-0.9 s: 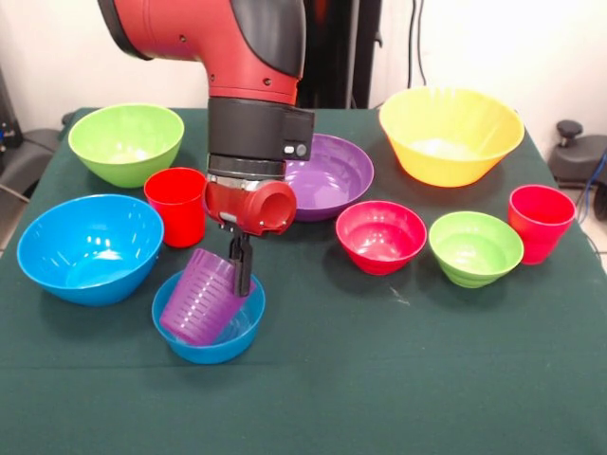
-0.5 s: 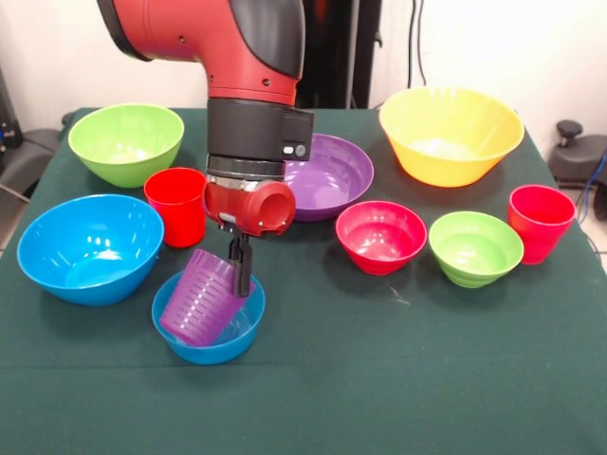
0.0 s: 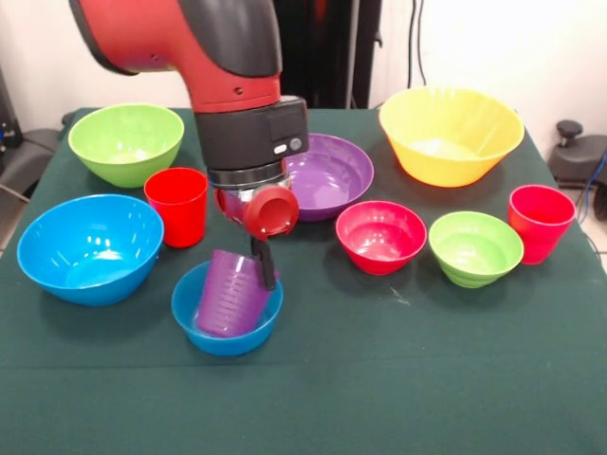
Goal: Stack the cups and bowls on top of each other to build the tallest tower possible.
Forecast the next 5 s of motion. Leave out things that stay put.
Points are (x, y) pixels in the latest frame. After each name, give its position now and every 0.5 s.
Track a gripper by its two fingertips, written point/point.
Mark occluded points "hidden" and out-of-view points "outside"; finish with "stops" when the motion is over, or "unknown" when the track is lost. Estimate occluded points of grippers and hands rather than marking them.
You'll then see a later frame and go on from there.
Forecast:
purple cup: (235, 294) (274, 285) (295, 284) (302, 285) (303, 285) (300, 285) (297, 285) (282, 279) (267, 273) (263, 267) (247, 252)
small blue bowl: (228, 306) (258, 296) (276, 294) (282, 295) (281, 295) (281, 295) (281, 295) (279, 294) (274, 293) (273, 288) (267, 269)
gripper: (266, 287)/(266, 287) (307, 277)/(307, 277) (328, 279)/(328, 279) (335, 281)/(335, 281) (331, 296)/(331, 296) (324, 305)/(324, 305) (323, 299)/(323, 299) (304, 288)/(304, 288) (286, 287)/(286, 287) (273, 297)/(258, 275) (252, 295)/(238, 272)

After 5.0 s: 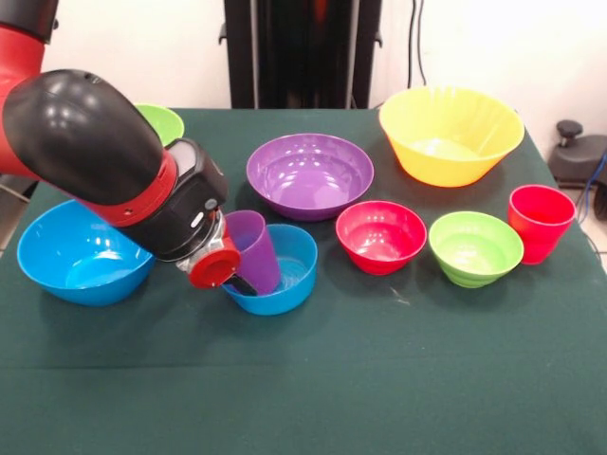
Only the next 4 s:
purple cup: (247, 252) (246, 251) (262, 241) (293, 253) (252, 258) (254, 250) (259, 254) stops
gripper: (252, 295)/(239, 272) (251, 294)/(237, 271) (270, 256)/(254, 235) (307, 180)/(286, 159) (332, 112)/(307, 91) (314, 95)/(291, 73) (302, 84)/(280, 61) (222, 109)/(193, 95) (227, 88)/(186, 86)

